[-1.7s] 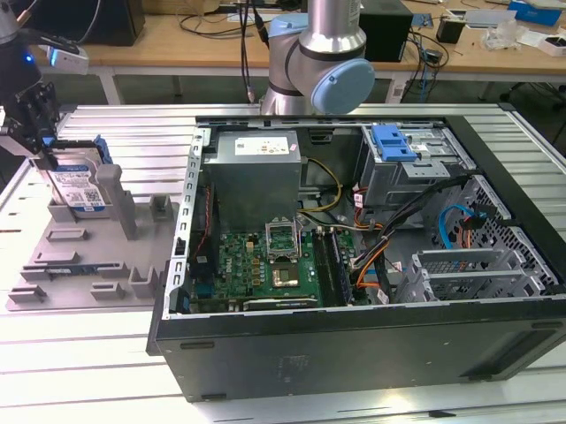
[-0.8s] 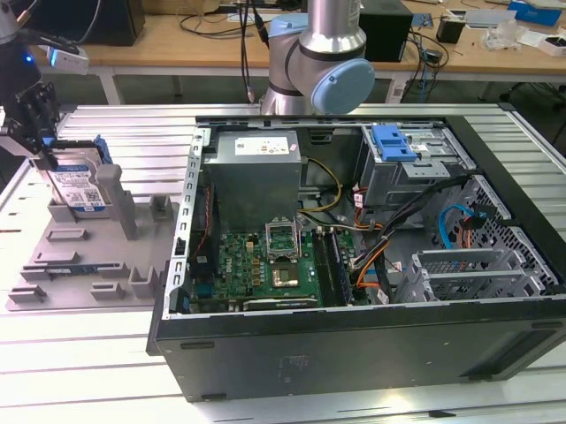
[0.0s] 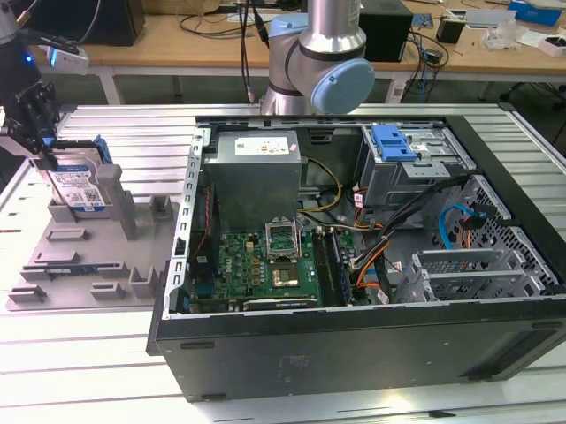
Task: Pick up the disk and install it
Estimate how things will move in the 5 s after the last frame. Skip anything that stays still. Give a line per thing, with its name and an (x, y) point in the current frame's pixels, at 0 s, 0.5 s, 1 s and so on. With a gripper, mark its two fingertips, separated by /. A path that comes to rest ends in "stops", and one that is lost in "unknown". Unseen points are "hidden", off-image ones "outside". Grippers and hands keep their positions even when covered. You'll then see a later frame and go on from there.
hard disk in blue caddy: (80, 180) (79, 177) (78, 175) (75, 170) (70, 163) (66, 156) (60, 146) (54, 134) (47, 121) (42, 110) (35, 96)
gripper: (55, 160)/(48, 171) (54, 159)/(47, 170) (52, 155)/(45, 166) (49, 149)/(42, 160) (45, 142)/(37, 153) (40, 133)/(32, 144) (34, 121)/(25, 132) (27, 110)/(18, 120) (20, 97)/(11, 107) (13, 84)/(3, 94) (5, 71)/outside

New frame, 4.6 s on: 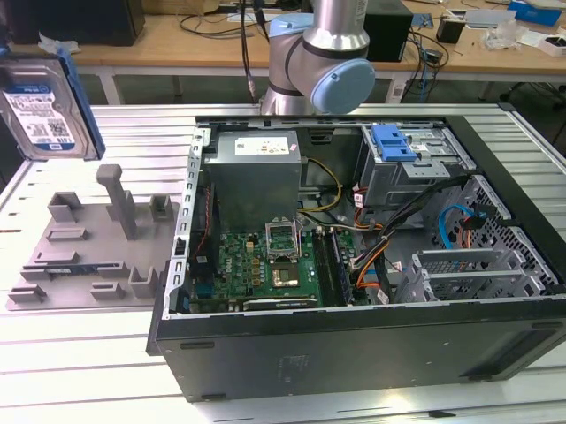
hard disk in blue caddy: (41, 108) (33, 93) (28, 83) (23, 73) (18, 64) (15, 59) (15, 60) (18, 64) (25, 69) (35, 75) (46, 81)
gripper: (12, 81)/(1, 92) (3, 67)/outside outside outside outside outside outside outside outside (1, 44)/outside (11, 49)/outside

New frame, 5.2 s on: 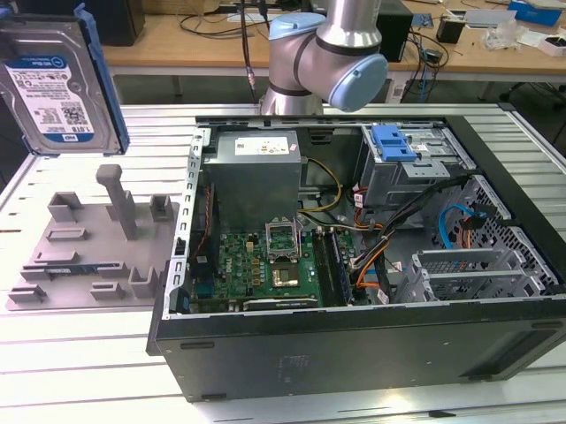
hard disk in blue caddy: (52, 85) (71, 92) (95, 99) (123, 107) (142, 113) (169, 120) (194, 127) (227, 135) (270, 145) (313, 155) (356, 164)
gripper: (16, 52)/(3, 63) (37, 59)/(24, 71) (57, 64)/(46, 77) (90, 72)/(80, 85) (112, 77)/(103, 91) (143, 84)/(136, 99) (167, 90)/(161, 106) (191, 97)/(187, 113) (221, 103)/(219, 121) (269, 113)/(270, 132) (316, 122)/(321, 142)

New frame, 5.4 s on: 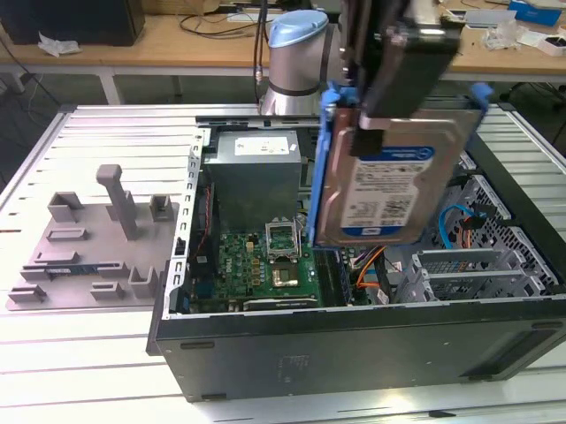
hard disk in blue caddy: (390, 172) (400, 174) (401, 174) (402, 174) (403, 174) (403, 174) (403, 173) (403, 173) (414, 173) (428, 174) (442, 174)
gripper: (356, 129)/(364, 150) (362, 130)/(370, 150) (362, 130)/(371, 150) (363, 130)/(372, 150) (364, 130)/(373, 150) (365, 129)/(373, 150) (365, 129)/(373, 150) (364, 129)/(372, 150) (372, 127)/(380, 148) (388, 129)/(398, 151) (404, 131)/(414, 153)

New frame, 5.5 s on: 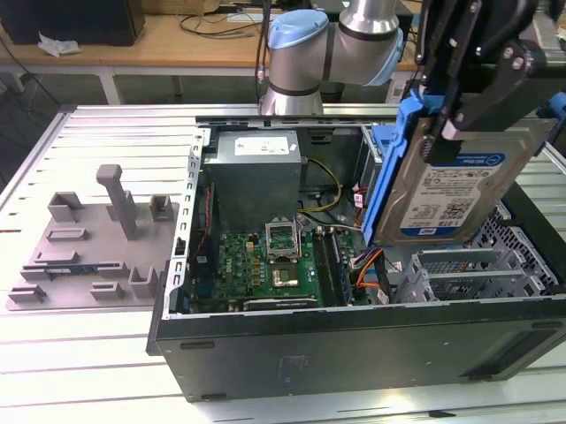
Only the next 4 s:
hard disk in blue caddy: (455, 175) (471, 176) (483, 177) (506, 179) (526, 180) stops
gripper: (424, 132)/(436, 154) (439, 133)/(452, 155) (450, 134)/(463, 156) (476, 136)/(490, 158) (498, 137)/(514, 159) (497, 136)/(513, 157) (496, 137)/(511, 157) (496, 139)/(511, 160) (495, 141)/(510, 162)

